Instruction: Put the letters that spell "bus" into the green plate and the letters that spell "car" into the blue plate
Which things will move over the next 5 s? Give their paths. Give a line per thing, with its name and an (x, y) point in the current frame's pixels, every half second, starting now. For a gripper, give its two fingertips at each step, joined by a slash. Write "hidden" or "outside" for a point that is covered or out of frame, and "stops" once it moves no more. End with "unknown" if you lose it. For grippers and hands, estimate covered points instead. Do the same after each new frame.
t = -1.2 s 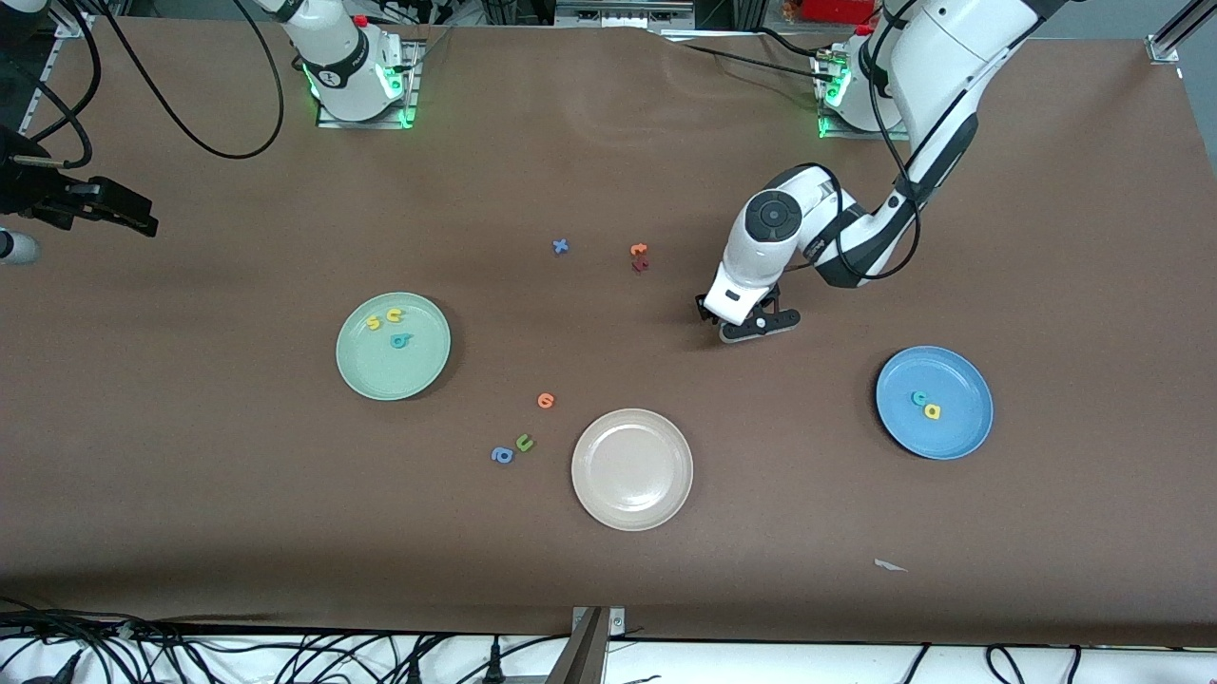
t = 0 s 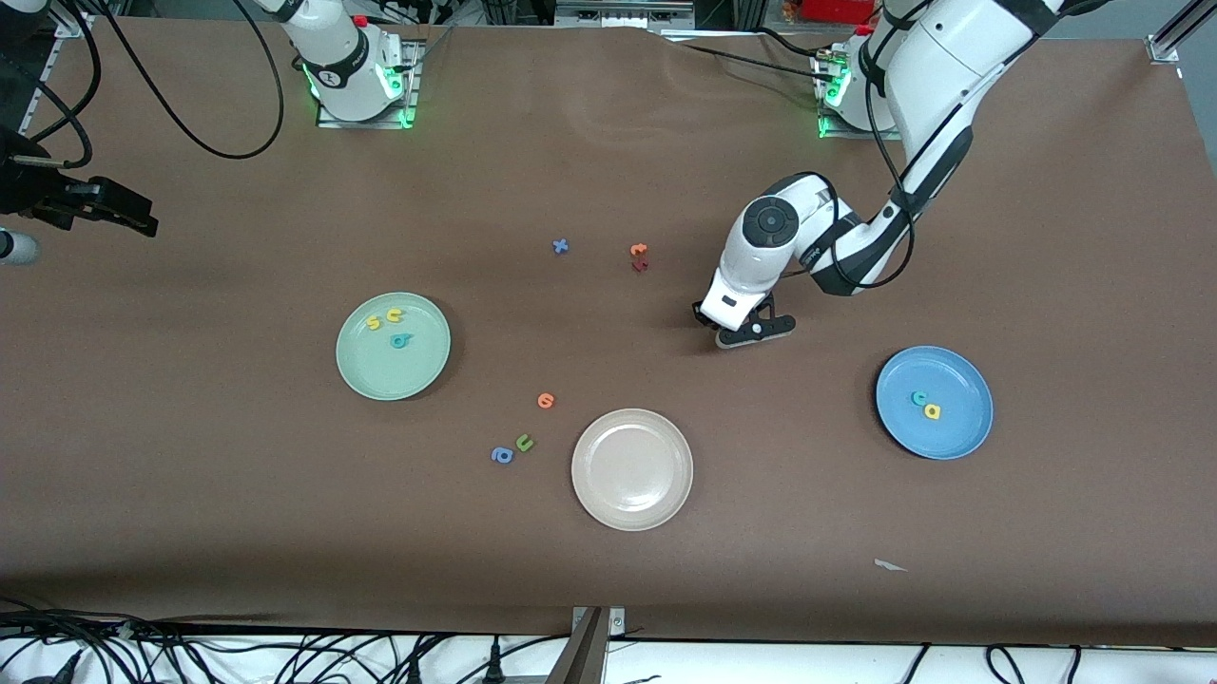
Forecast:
robot's left gripper: (714, 324)/(731, 320) (718, 327)/(734, 323) (722, 327)/(731, 325) (727, 335)/(735, 333) (749, 351)/(756, 349) (813, 380)/(821, 378) (918, 407)/(927, 406) (925, 405)/(949, 404) (915, 406)/(970, 404) stops
robot's right gripper: (74, 222)/(151, 229) (72, 223)/(149, 231) (65, 235)/(142, 243) (85, 238)/(161, 243) (97, 239)/(175, 241) stops

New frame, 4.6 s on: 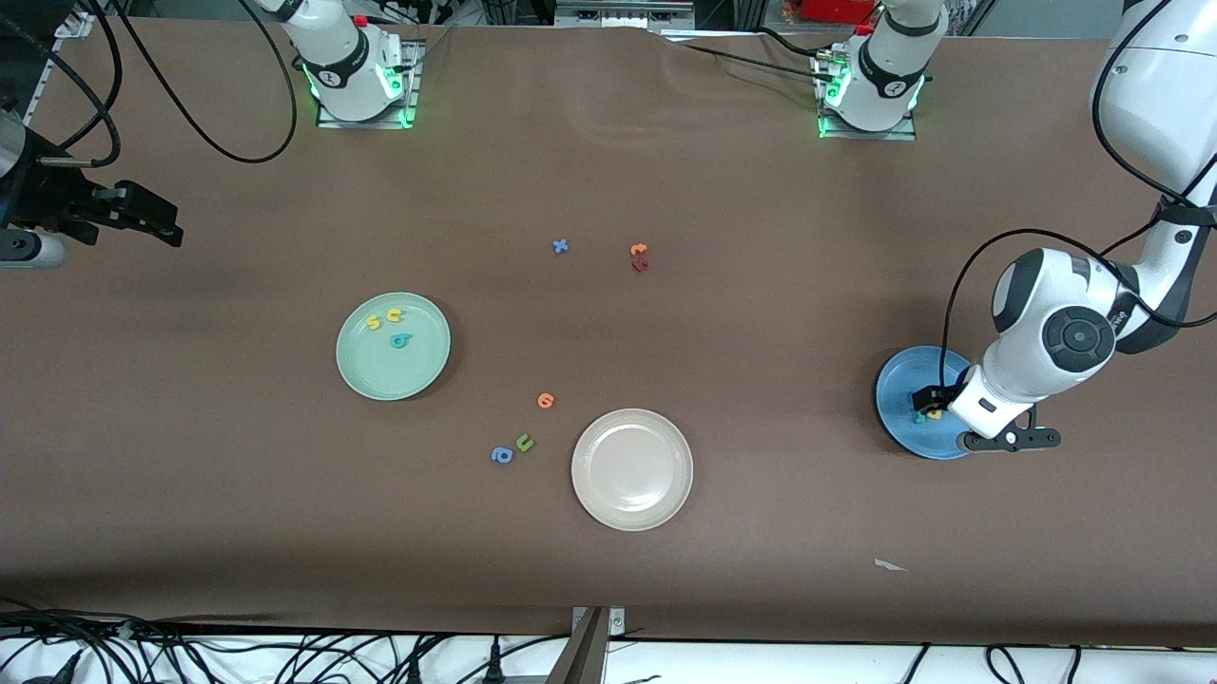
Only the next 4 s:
robot's left gripper: (924, 408)/(979, 405) (923, 408)/(978, 405) (922, 408)/(977, 405) (922, 410)/(977, 408) (935, 422)/(993, 419) (945, 412)/(1007, 409) (990, 391)/(1054, 394) (1015, 302)/(1091, 308) (1035, 261)/(1116, 266)

